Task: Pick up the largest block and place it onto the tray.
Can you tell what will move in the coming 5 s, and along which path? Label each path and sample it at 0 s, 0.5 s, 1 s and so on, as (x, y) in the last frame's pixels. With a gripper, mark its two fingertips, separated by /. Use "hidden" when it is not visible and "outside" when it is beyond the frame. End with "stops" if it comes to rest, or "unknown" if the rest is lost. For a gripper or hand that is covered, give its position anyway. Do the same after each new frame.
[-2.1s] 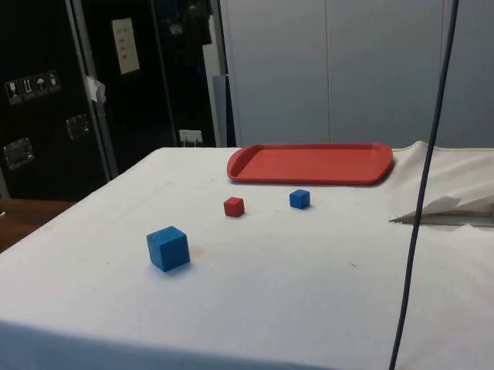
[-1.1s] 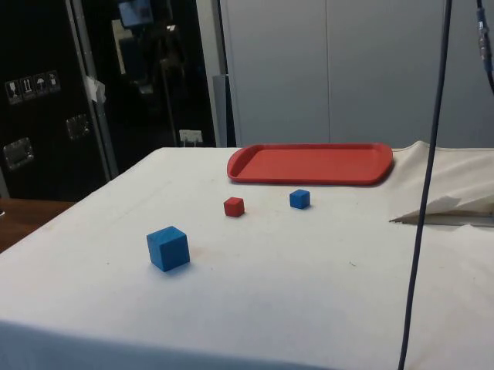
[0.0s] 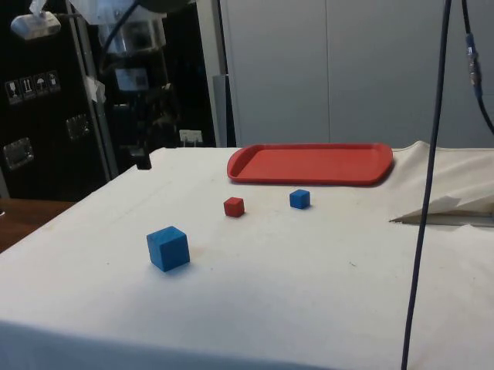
large blue block: (168, 249) (168, 249) (168, 249) (168, 249) (168, 249) (168, 249) (167, 242) (166, 231) (163, 205) (167, 175) (174, 153)
black robot gripper: (144, 168)/(171, 146) (146, 192)/(175, 169) (147, 212)/(178, 188) (143, 228)/(179, 203) (138, 242)/(178, 217) (143, 253)/(181, 230) (149, 250)/(181, 228) (152, 238)/(178, 217) (148, 212)/(174, 190) (152, 182)/(178, 161) (159, 159)/(184, 139)

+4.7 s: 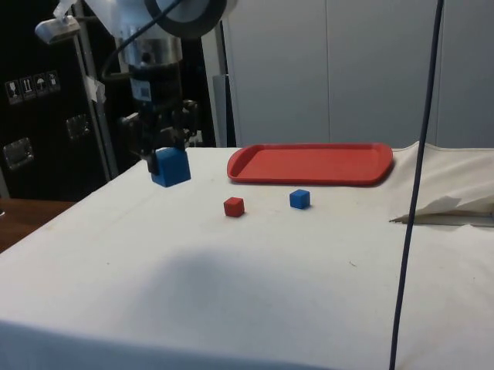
large blue block: (170, 166) (178, 144) (195, 132) (215, 128) (236, 124) (255, 120) (273, 119) (286, 118) (296, 134) (297, 141) (300, 148)
black robot gripper: (154, 173)/(181, 152) (162, 150)/(186, 130) (180, 137)/(205, 118) (201, 133)/(224, 114) (223, 128)/(244, 111) (243, 125)/(262, 108) (262, 123)/(279, 107) (275, 123)/(291, 106) (285, 140)/(301, 123) (287, 145)/(304, 129) (290, 152)/(308, 138)

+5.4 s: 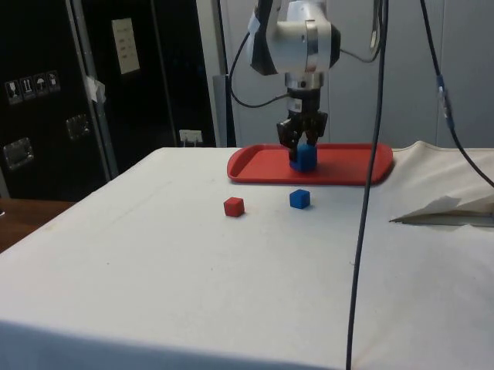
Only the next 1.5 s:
black robot gripper: (293, 160)/(312, 148) (285, 156)/(314, 146) (282, 148)/(312, 139) (279, 135)/(308, 127)

